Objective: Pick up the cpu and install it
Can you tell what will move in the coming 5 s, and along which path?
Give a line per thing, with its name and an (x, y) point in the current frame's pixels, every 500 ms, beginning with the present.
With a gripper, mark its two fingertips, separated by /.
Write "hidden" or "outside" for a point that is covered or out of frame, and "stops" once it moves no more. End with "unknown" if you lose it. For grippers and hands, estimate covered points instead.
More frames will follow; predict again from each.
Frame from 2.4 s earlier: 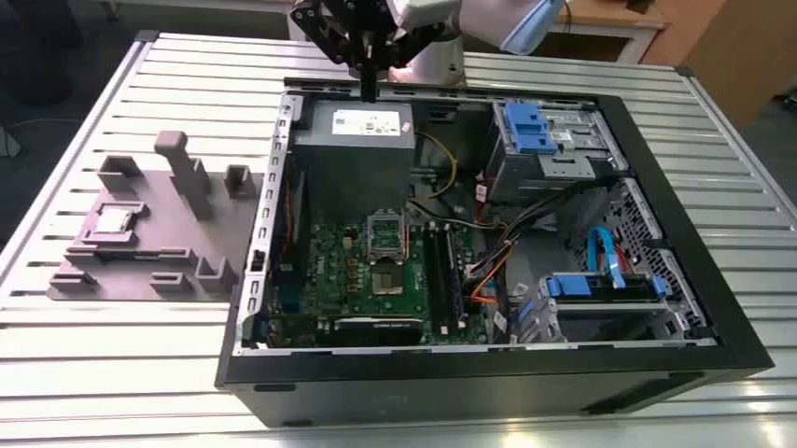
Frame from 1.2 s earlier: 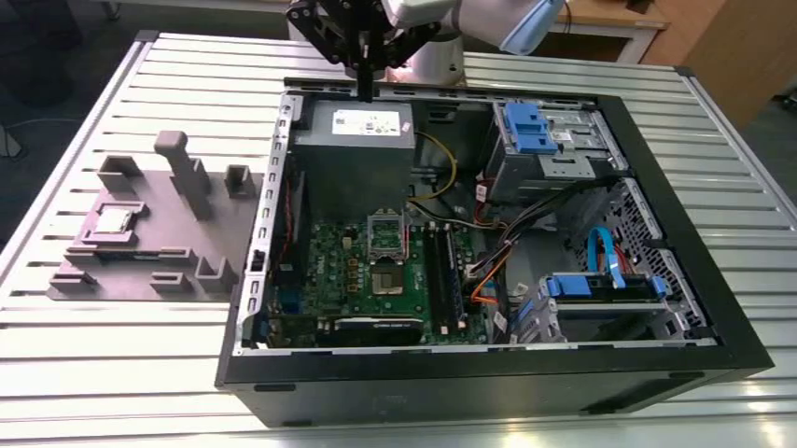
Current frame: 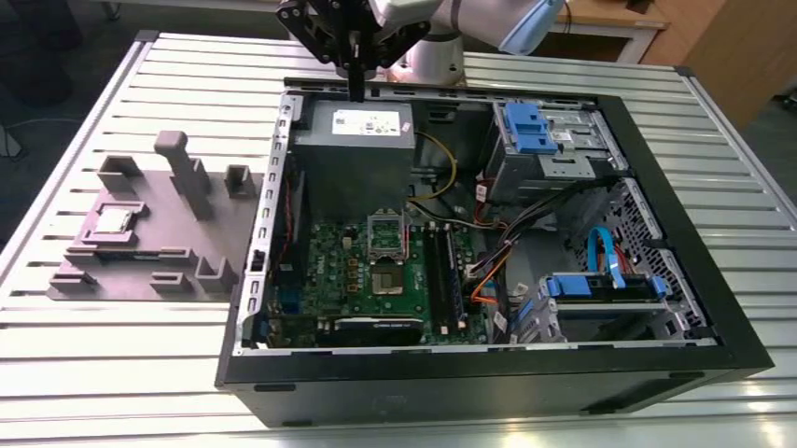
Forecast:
gripper: (359, 101)/(359, 101) (358, 101)/(358, 101) (356, 101)/(356, 101) (355, 101)/(355, 101) (353, 101)/(353, 101) (351, 101)/(351, 101) (349, 101)/(349, 101) (347, 101)/(347, 101) stops

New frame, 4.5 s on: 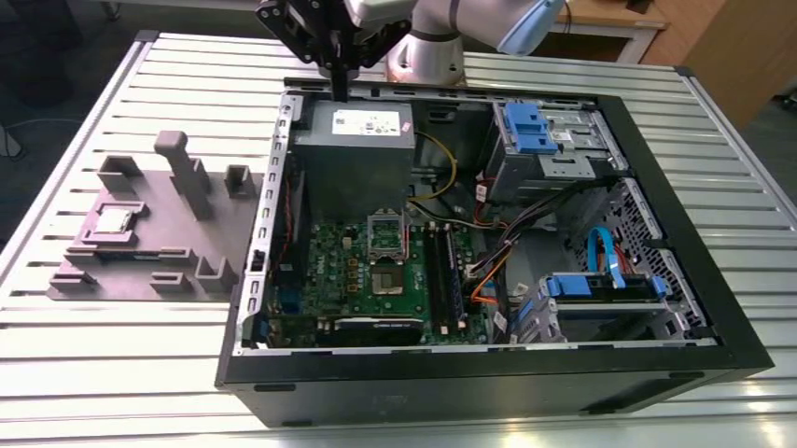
gripper: (343, 101)/(343, 101) (342, 101)/(342, 101) (340, 101)/(340, 101) (339, 101)/(339, 101) (337, 101)/(337, 101) (335, 101)/(335, 101) (333, 101)/(332, 101) (330, 101)/(330, 101) (328, 102)/(328, 102) stops

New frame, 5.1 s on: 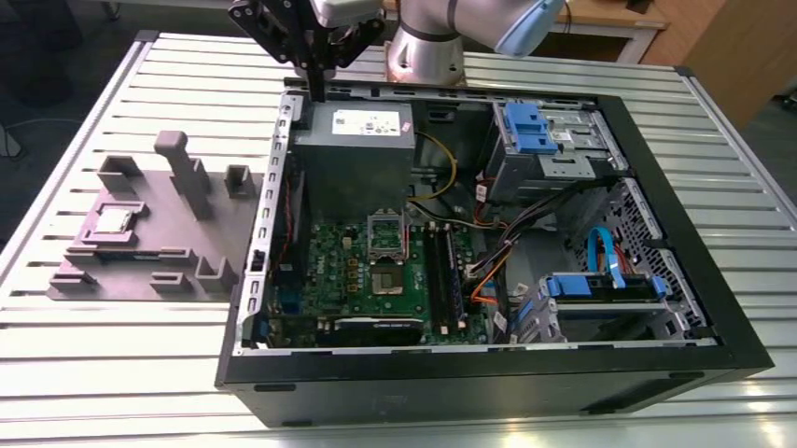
gripper: (322, 102)/(321, 101) (320, 102)/(319, 102) (318, 102)/(318, 102) (316, 102)/(316, 102) (314, 102)/(314, 102) (313, 102)/(313, 102) (312, 102)/(311, 102) (310, 102)/(310, 102) stops

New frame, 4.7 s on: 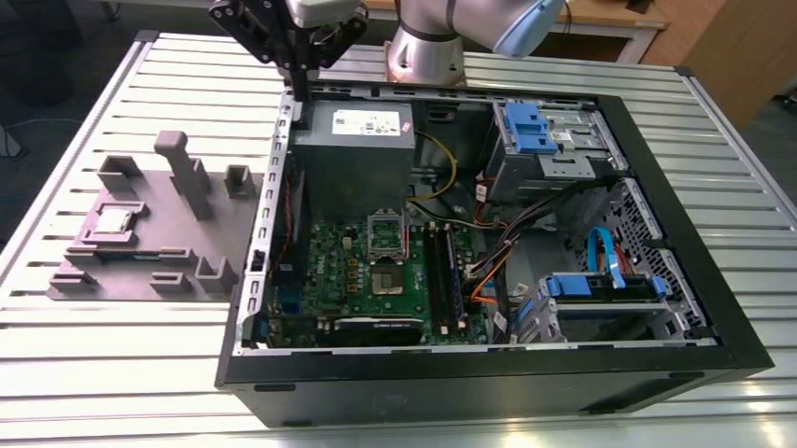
gripper: (306, 102)/(306, 102) (304, 102)/(304, 102) (302, 102)/(301, 102) (298, 102)/(298, 102) (294, 102)/(294, 102) (291, 102)/(291, 102) (289, 102)/(288, 102) (286, 102)/(286, 102) (283, 102)/(283, 102) stops

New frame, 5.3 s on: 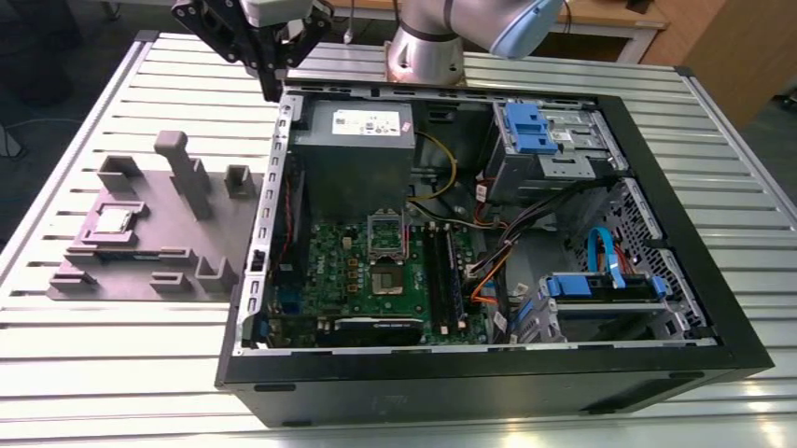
gripper: (277, 102)/(277, 102) (275, 102)/(274, 102) (272, 102)/(272, 102) (270, 102)/(270, 102) (268, 102)/(268, 102) (266, 102)/(265, 102) (263, 102)/(263, 102) (261, 102)/(260, 102) (258, 102)/(258, 102) stops

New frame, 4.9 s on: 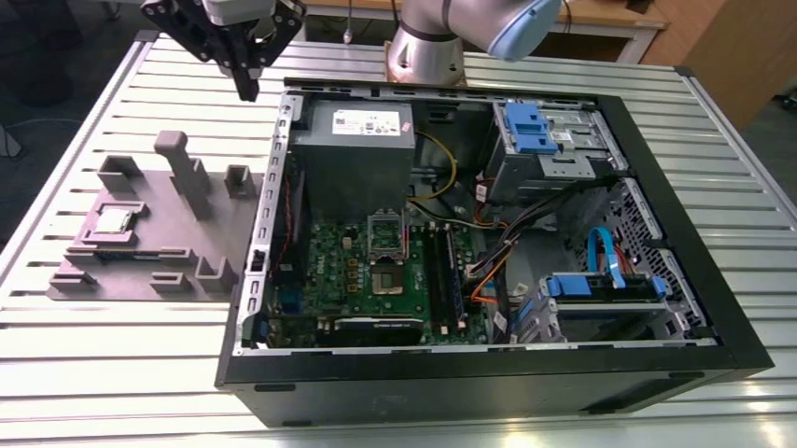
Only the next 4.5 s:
gripper: (253, 102)/(253, 102) (251, 102)/(251, 102) (251, 102)/(250, 102) (250, 102)/(250, 102) (248, 102)/(248, 102) (246, 101)/(245, 101) (244, 101)/(244, 101) (236, 101)/(236, 101) (226, 101)/(226, 101) (224, 101)/(224, 101)

